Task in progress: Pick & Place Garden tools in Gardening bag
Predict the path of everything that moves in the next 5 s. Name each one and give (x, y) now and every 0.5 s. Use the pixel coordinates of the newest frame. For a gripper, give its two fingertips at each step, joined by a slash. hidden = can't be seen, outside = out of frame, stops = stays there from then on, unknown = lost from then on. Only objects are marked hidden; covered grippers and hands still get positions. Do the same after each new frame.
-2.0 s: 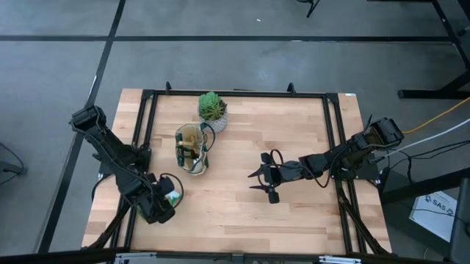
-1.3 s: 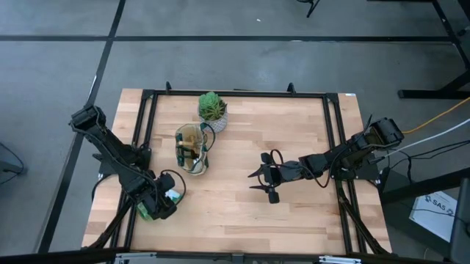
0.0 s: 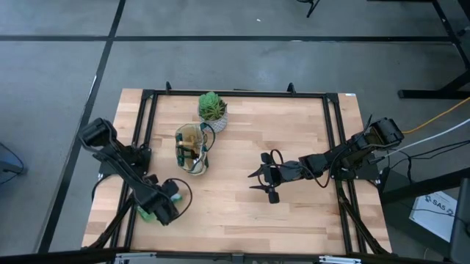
green spray bottle: (157, 208) (163, 199) (168, 188) (173, 174) (175, 155) (182, 143) (195, 140) (190, 136) (189, 141) (189, 143) (192, 146)
robot's left gripper: (161, 196)/(165, 202) (172, 190)/(175, 196) (181, 176)/(183, 183) (181, 161)/(183, 168) (178, 143)/(182, 149) (184, 130)/(189, 136) (200, 127)/(203, 135) (195, 124)/(197, 131) (194, 127)/(197, 133) (194, 129)/(197, 134) (197, 133)/(200, 138)

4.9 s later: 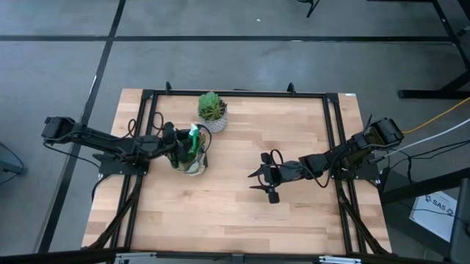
robot's left gripper: (196, 132)/(199, 137) (196, 130)/(199, 138) (189, 131)/(190, 142) (176, 127)/(177, 138) stops
robot's right gripper: (250, 187)/(248, 177) (250, 187)/(248, 177) (250, 187)/(248, 177) (250, 187)/(248, 177) (250, 187)/(248, 177) (250, 187)/(249, 177) (253, 187)/(251, 177) (265, 172)/(262, 162) (284, 155)/(283, 144) stops

